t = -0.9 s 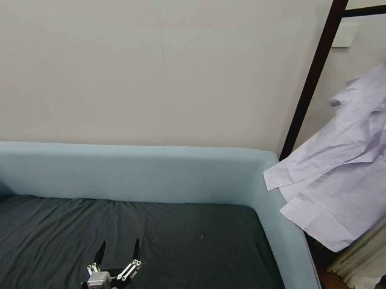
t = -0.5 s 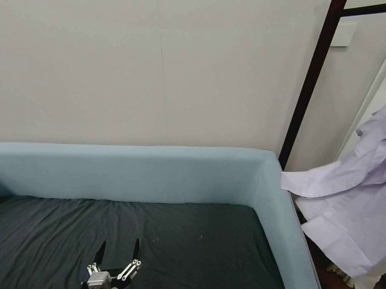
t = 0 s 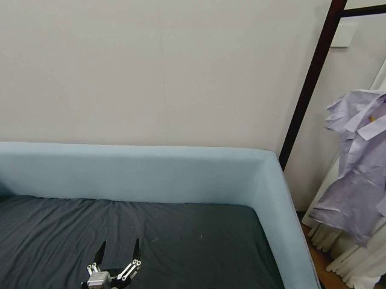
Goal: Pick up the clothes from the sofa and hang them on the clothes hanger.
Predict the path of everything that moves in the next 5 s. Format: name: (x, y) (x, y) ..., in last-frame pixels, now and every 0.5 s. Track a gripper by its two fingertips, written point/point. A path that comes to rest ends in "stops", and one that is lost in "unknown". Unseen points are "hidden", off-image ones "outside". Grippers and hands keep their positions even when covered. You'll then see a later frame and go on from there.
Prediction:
lavender shirt: (362, 162) (346, 137) (353, 132) (346, 116) (345, 110) (343, 103) (342, 104) (337, 104) (335, 108) (333, 111) (331, 112)
yellow clothes hanger: (383, 113) (372, 90) (385, 71) (361, 49) (363, 44) (366, 39) stops
robot's right gripper: outside outside outside (385, 60)/(382, 62) outside/(383, 50) outside outside/(384, 48) (376, 55)/(372, 55) (371, 55)/(368, 56) (361, 62)/(358, 63) (361, 55)/(338, 60)

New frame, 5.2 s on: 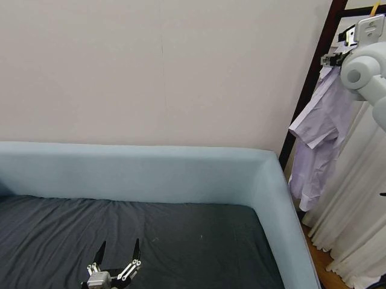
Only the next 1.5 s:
robot's right gripper: (361, 46)/(329, 52) outside/(353, 53) (365, 125)/(329, 129) (342, 228)/(309, 230)

